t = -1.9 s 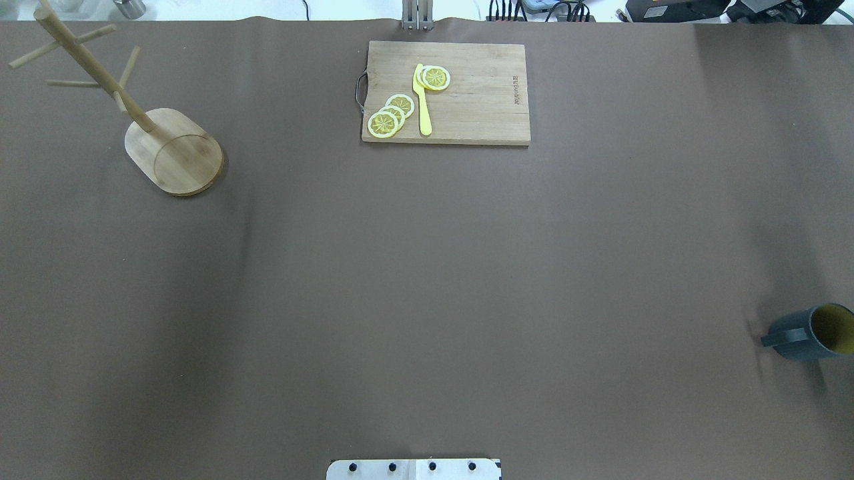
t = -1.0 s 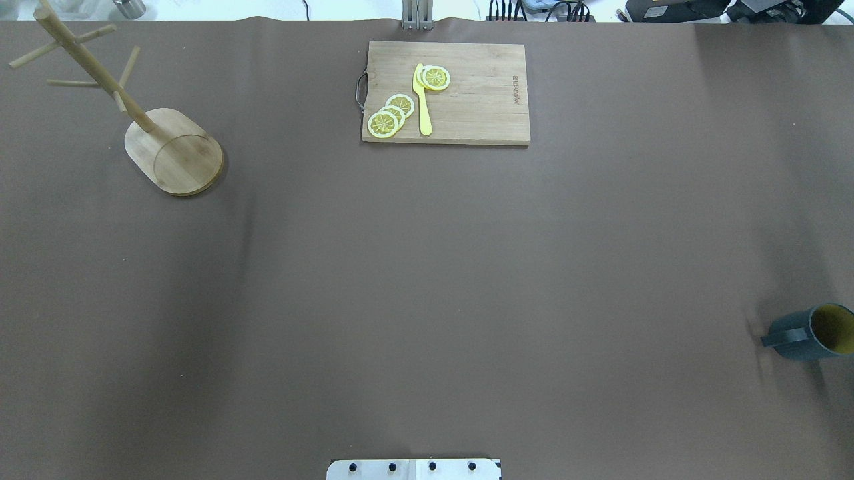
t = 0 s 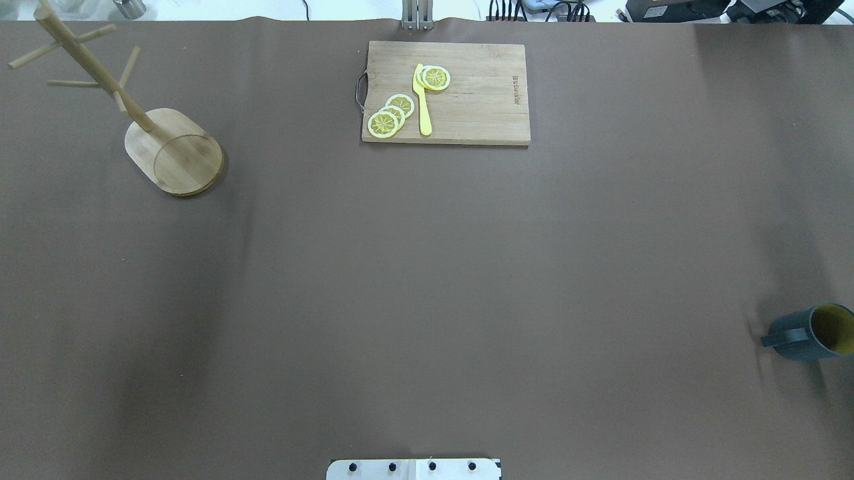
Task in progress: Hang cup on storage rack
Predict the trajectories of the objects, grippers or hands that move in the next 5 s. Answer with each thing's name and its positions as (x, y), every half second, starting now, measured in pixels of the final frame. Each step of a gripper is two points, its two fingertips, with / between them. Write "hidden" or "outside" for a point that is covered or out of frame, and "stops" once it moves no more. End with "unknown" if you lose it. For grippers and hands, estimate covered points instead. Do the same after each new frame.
dark teal mug: (811, 332) (811, 332) (811, 332) (811, 332) (811, 332) (811, 332) (809, 328) (792, 292) (731, 223) (640, 188) (532, 198)
robot's right gripper: outside outside outside outside (839, 320)/outside (830, 321)/outside (837, 317)/(839, 316) (820, 285)/(822, 284) (761, 218)/(763, 218) (668, 177)/(670, 178) (561, 195)/(564, 195)

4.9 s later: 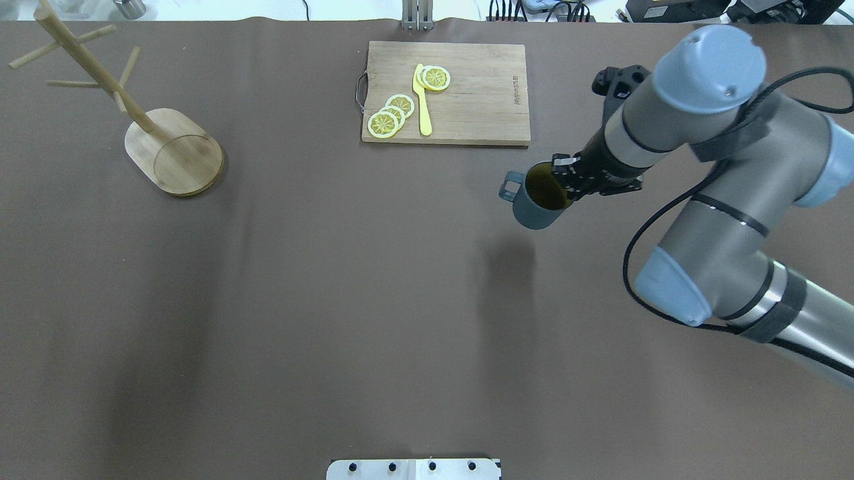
dark teal mug: (540, 195) (466, 224) (404, 247) stops
robot's left gripper: outside outside outside outside outside outside outside outside/(13, 185) (118, 170)/(146, 194) (218, 175)/(247, 199) (286, 187)/(316, 212)
robot's right gripper: (573, 191)/(575, 191) (491, 228)/(493, 229) (425, 249)/(427, 250) (408, 245)/(419, 250) (410, 193)/(456, 213) (514, 133)/(570, 146) (641, 111)/(698, 111) (764, 117)/(820, 111) (847, 150)/outside outside outside

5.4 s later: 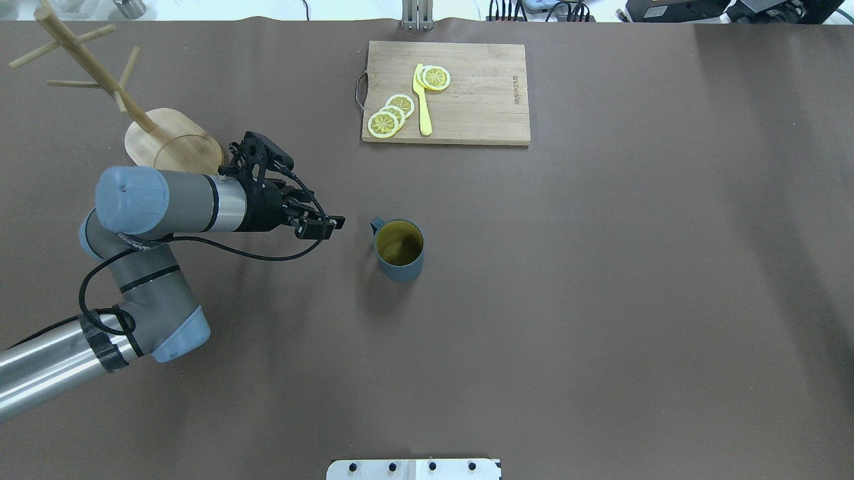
dark teal mug: (399, 249) (399, 249) (399, 249) (408, 250) (414, 251) (421, 256) (427, 263) (427, 263) (427, 263) (427, 261) (416, 221)
robot's left gripper: (312, 197)/(340, 222) (336, 220)/(361, 242) (353, 226)/(374, 244) (367, 227)/(386, 243) (372, 223)/(392, 239) (377, 227)/(398, 245) (390, 240)/(405, 254) (392, 241)/(404, 252) (394, 241)/(404, 250) (402, 244)/(403, 245) (392, 209)/(394, 210)

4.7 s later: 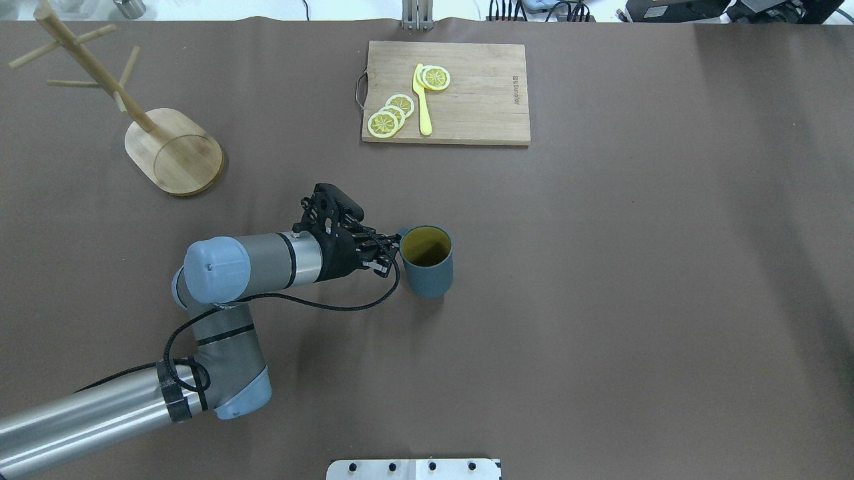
dark teal mug: (427, 260) (411, 202) (401, 155) (391, 122) (355, 68) (282, 14) (221, 4) (179, 10) (155, 18) (133, 26) (121, 35)
robot's left gripper: (402, 240)/(403, 241) (385, 190)/(387, 191) (376, 161)/(377, 161) (371, 143)/(372, 142) (355, 108)/(355, 105) (296, 53)/(295, 50) (247, 35)/(246, 32) (214, 42)/(212, 39) (190, 54)/(188, 52) (171, 62)/(169, 60) (157, 73)/(155, 71)

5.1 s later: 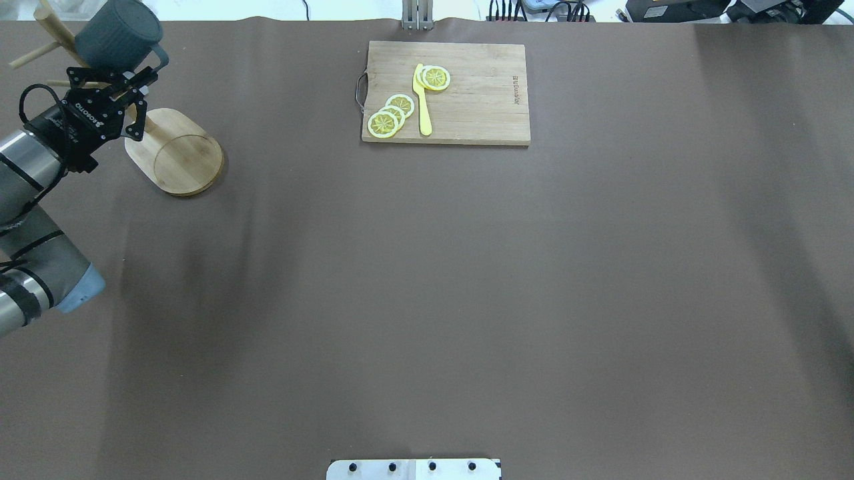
robot's left gripper: (156, 74)/(154, 72) (154, 76)/(152, 74) (154, 77)/(152, 74) (161, 84)/(145, 68) (168, 101)/(123, 56) (166, 96)/(118, 49) (161, 89)/(108, 36) (167, 92)/(116, 38) (180, 114)/(153, 80) (169, 124)/(173, 114) (149, 128)/(178, 140)

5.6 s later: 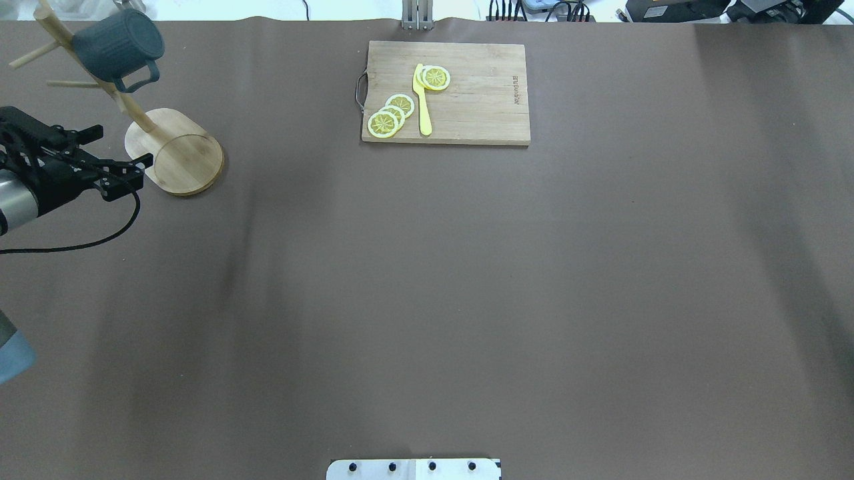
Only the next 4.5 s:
robot's left gripper: (105, 131)/(151, 157) (72, 124)/(122, 156) (10, 113)/(62, 149) outside/(9, 151) outside outside outside outside outside outside

